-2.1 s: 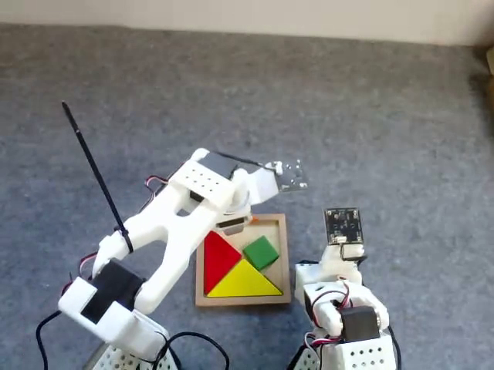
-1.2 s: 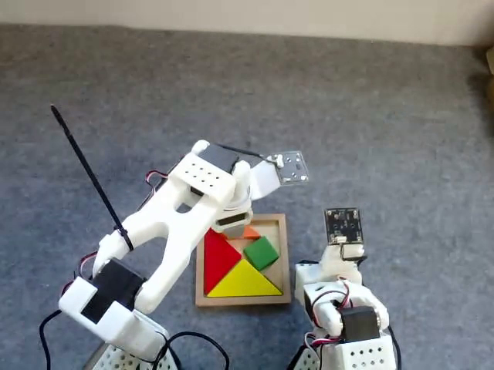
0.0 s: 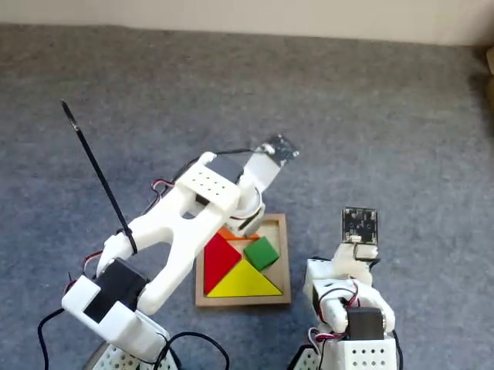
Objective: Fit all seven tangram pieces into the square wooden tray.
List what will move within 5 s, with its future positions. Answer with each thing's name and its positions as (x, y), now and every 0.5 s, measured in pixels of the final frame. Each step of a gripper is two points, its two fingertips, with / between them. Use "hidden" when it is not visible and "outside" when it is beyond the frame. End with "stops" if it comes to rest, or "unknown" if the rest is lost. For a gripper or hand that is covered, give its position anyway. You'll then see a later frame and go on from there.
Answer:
left gripper: (249, 234)/(236, 222) (262, 255)/(252, 244) (229, 245)/(218, 232) (197, 234)/(184, 221) (171, 225)/(156, 211) (170, 221)/(154, 205) (169, 215)/(150, 199) (166, 217)/(148, 202) (165, 225)/(145, 205) (163, 220)/(145, 202) (163, 213)/(145, 196)

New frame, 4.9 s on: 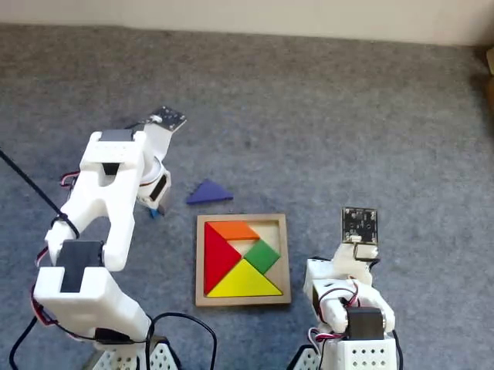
small blue triangle piece: (153, 204) (153, 199) (162, 195) (170, 193) hidden (241, 247) (236, 244) (231, 238) (231, 237) (232, 237) (240, 247)
left gripper: (163, 214)/(145, 197) (165, 210)/(146, 193) (173, 204)/(155, 188) (192, 204)/(176, 189) (243, 229)/(227, 214) (250, 244)/(234, 229) (248, 246)/(232, 232) (241, 240)/(228, 226) (237, 234)/(226, 223) (231, 234)/(224, 225) (242, 244)/(234, 234)

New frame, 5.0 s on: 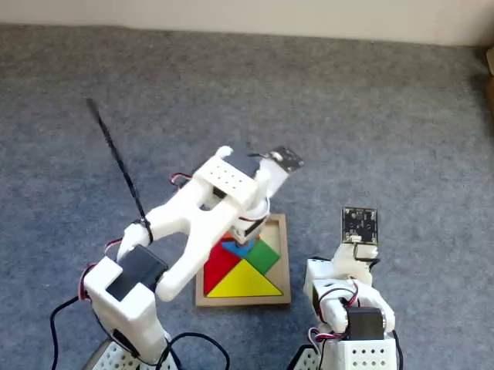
purple triangle piece: hidden hidden hidden hidden (209, 193) (209, 193) (209, 193) (208, 191) (207, 190) (201, 192) (195, 190)
left gripper: (242, 244)/(234, 234) (245, 245)/(236, 235) (244, 252)/(236, 242) (226, 221)/(216, 209) (211, 198)/(199, 184) (206, 202)/(196, 185) (209, 203)/(199, 182) (211, 204)/(201, 181) (215, 200)/(204, 177) (215, 190)/(205, 171) (211, 186)/(191, 167)

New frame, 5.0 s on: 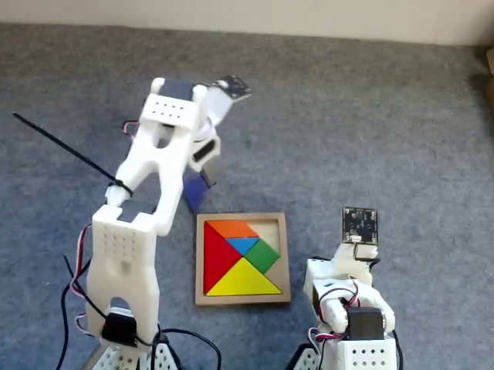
left gripper: (211, 186)/(191, 167) (200, 193)/(181, 172) (204, 197)/(182, 179) (205, 199)/(182, 182) (196, 191)/(177, 179) (186, 189)/(171, 182) (181, 181)/(167, 177) (181, 190)/(164, 187) (213, 194)/(170, 192) (207, 197)/(175, 190) (207, 198)/(174, 190)

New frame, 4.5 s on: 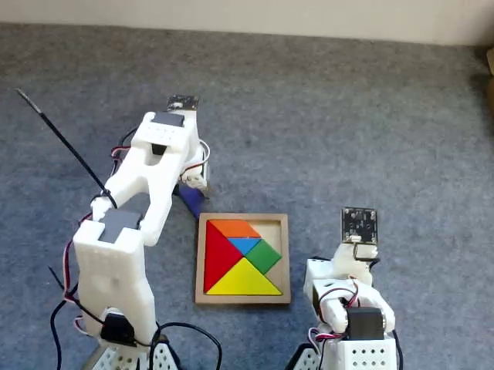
purple triangle piece: (192, 197) (191, 196) (190, 196) (189, 196) (190, 196) (188, 190) (213, 205) (238, 222) (247, 238) (245, 252) (245, 252)
left gripper: (207, 197)/(175, 190) (207, 198)/(174, 190) (207, 199)/(173, 189) (207, 200)/(171, 188) (206, 200)/(178, 187) (202, 197)/(176, 182) (224, 216)/(209, 195) (245, 235)/(239, 211) (257, 238)/(252, 215) (264, 230)/(254, 210) (236, 243)/(225, 229)

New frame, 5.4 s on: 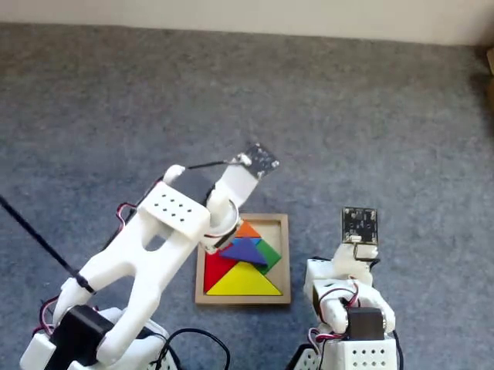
purple triangle piece: (245, 252) (245, 252) (249, 252) (256, 246) (263, 239) (268, 234) stops
left gripper: (222, 250)/(214, 240) (234, 273)/(226, 262) (232, 271)/(225, 261) (238, 266)/(231, 256) (244, 260)/(237, 251) (243, 251)/(236, 242) (232, 245)/(223, 238) (203, 240)/(192, 235) (166, 241)/(152, 237) (148, 253)/(135, 250) (140, 261)/(128, 259)

